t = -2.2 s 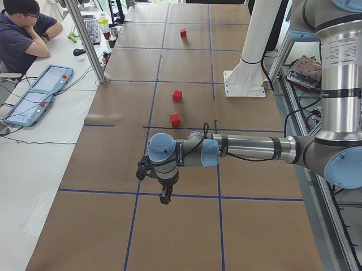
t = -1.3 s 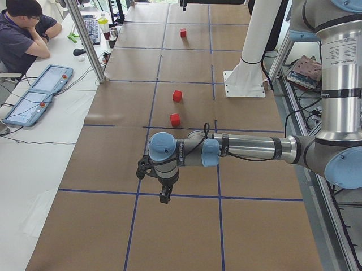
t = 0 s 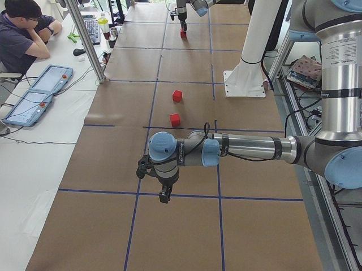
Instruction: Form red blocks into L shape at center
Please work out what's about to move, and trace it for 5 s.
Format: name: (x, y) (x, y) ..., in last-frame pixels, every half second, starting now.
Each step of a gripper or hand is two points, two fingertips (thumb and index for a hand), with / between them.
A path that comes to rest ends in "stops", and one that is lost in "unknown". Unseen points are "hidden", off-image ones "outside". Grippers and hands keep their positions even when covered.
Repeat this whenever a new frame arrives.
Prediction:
red block: (183, 33) (182, 33) (181, 37) (179, 50) (180, 63) (184, 77) (184, 78) stops
hand on the left: (26, 28)/(31, 26) (27, 29)/(32, 26) (27, 29)/(32, 27) (27, 29)/(32, 27) (27, 29)/(32, 27) (27, 29)/(32, 27) (24, 28)/(31, 26) (21, 28)/(29, 25) (18, 28)/(27, 24) stops
hand on the right: (54, 26)/(58, 29) (65, 28)/(69, 32) (72, 30)/(77, 34) (72, 29)/(77, 34) (72, 29)/(77, 33) (72, 29)/(77, 33) (58, 24)/(61, 26) (45, 20)/(44, 19) (31, 15)/(28, 12) (30, 17)/(28, 14) (30, 19)/(27, 16)
robot's right gripper: (186, 36)/(184, 31) (187, 38)/(185, 33) (182, 39)/(181, 36) (180, 52)/(179, 49) (183, 71)/(183, 67) (185, 81)/(186, 76) (186, 83)/(187, 79) (187, 84)/(187, 79) (187, 84)/(187, 79) (186, 84)/(187, 77) (174, 73)/(175, 66)

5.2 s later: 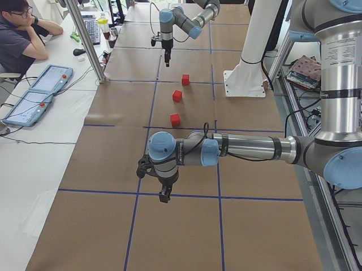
red block: (177, 96) (177, 96) (177, 96) (177, 96) (177, 96) (177, 96) (177, 96) (176, 94) (173, 88) (170, 82) (170, 78)
hand on the left: (18, 28)/(27, 25) (17, 28)/(26, 25) (17, 28)/(26, 25) (17, 28)/(26, 21) (16, 29)/(26, 17) stops
robot's left gripper: (168, 198)/(174, 178) (159, 192)/(168, 173) (146, 180)/(158, 163) (145, 153)/(156, 139) (158, 111)/(166, 99) (171, 97)/(175, 87) (174, 99)/(177, 89) (176, 101)/(178, 92) (175, 98)/(177, 93) (171, 88)/(171, 83) (171, 83)/(171, 78)
robot's right gripper: (167, 66)/(169, 60) (156, 41)/(155, 35) (168, 20)/(165, 15) (189, 8)/(186, 3) (194, 6)/(191, 1) stops

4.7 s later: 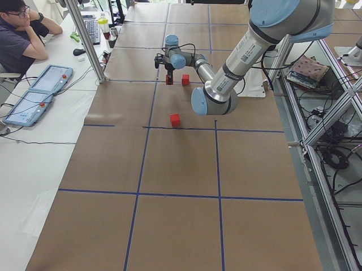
red block: (169, 80) (171, 78) (174, 78) (176, 79) (177, 79) (178, 79) (178, 80) (179, 80) (179, 80) (179, 80) hidden
robot's left gripper: (170, 85)/(170, 80) (173, 83)/(173, 78) (174, 83)/(174, 78) (176, 83)/(177, 79) (177, 84)/(177, 79) (179, 84)/(179, 79) (179, 84)/(179, 79) (179, 85)/(179, 78) (177, 79)/(178, 71) (173, 88)/(175, 79) (171, 107)/(171, 98)

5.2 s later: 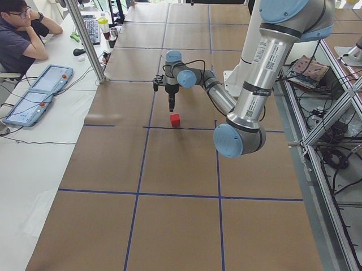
red block: (175, 120) (175, 120) (175, 120) (175, 120) (175, 119) (174, 119) (175, 115) (176, 104) (177, 92) (178, 87) (178, 85)
hand on the left: (17, 29)/(27, 16) (18, 29)/(27, 19) (19, 29)/(28, 22) stops
robot's left gripper: (171, 112)/(171, 102) (171, 119)/(170, 109) (170, 122)/(168, 111) (172, 125)/(170, 115) (175, 126)/(173, 116) (176, 126)/(174, 117) (175, 122)/(173, 115) (173, 106)/(168, 101) (180, 94)/(173, 92) (182, 87)/(175, 87) (182, 86)/(175, 85)

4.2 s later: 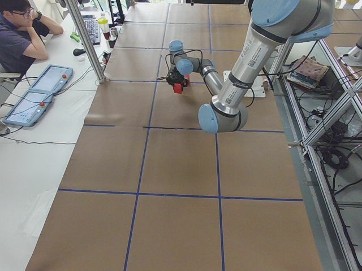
robot's left gripper: (182, 91)/(174, 90) (182, 86)/(175, 86) (183, 86)/(176, 85) (183, 86)/(176, 86) (183, 87)/(175, 86) (182, 87)/(174, 86) (182, 87)/(174, 87) (182, 87)/(174, 87) (182, 87)/(174, 86) (182, 86)/(174, 86) (184, 84)/(172, 83)

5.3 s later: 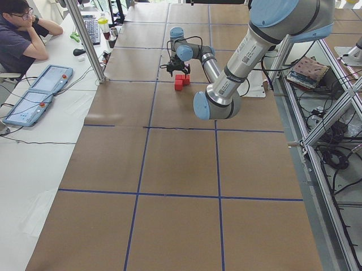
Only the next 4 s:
robot's left gripper: (185, 79)/(173, 77) (188, 86)/(178, 80) (178, 110)/(175, 99) (155, 149)/(161, 135) (156, 188)/(163, 170) (167, 200)/(173, 181) stops

